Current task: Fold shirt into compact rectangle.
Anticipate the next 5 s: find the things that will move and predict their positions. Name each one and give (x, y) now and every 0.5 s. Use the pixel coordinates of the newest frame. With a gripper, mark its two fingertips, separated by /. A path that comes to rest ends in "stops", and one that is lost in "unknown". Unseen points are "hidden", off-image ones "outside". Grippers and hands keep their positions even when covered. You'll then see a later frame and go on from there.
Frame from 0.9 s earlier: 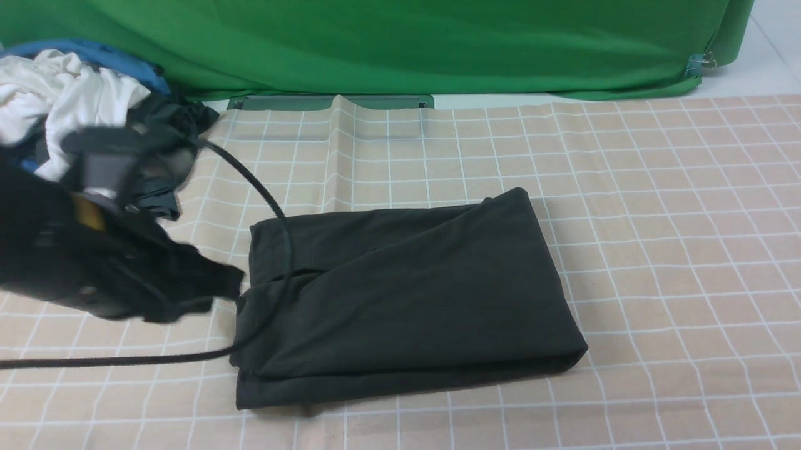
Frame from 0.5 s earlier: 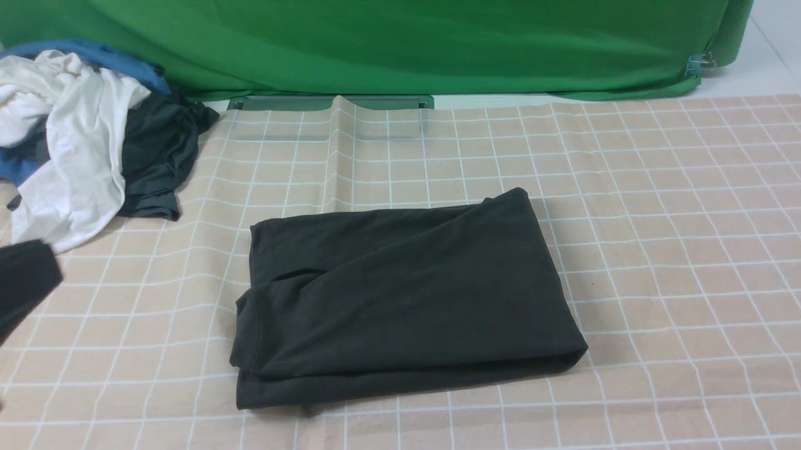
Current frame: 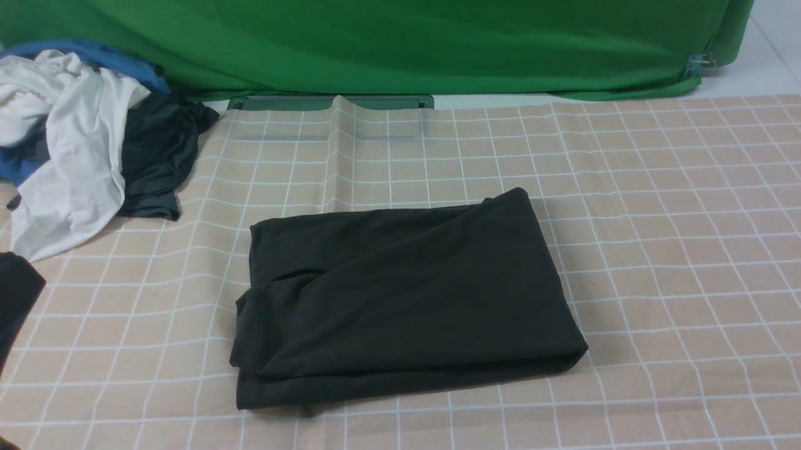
robot's left gripper: (17, 271)/(20, 271) (29, 283)/(32, 283) outside/(2, 302) (29, 366)/(32, 366) stops

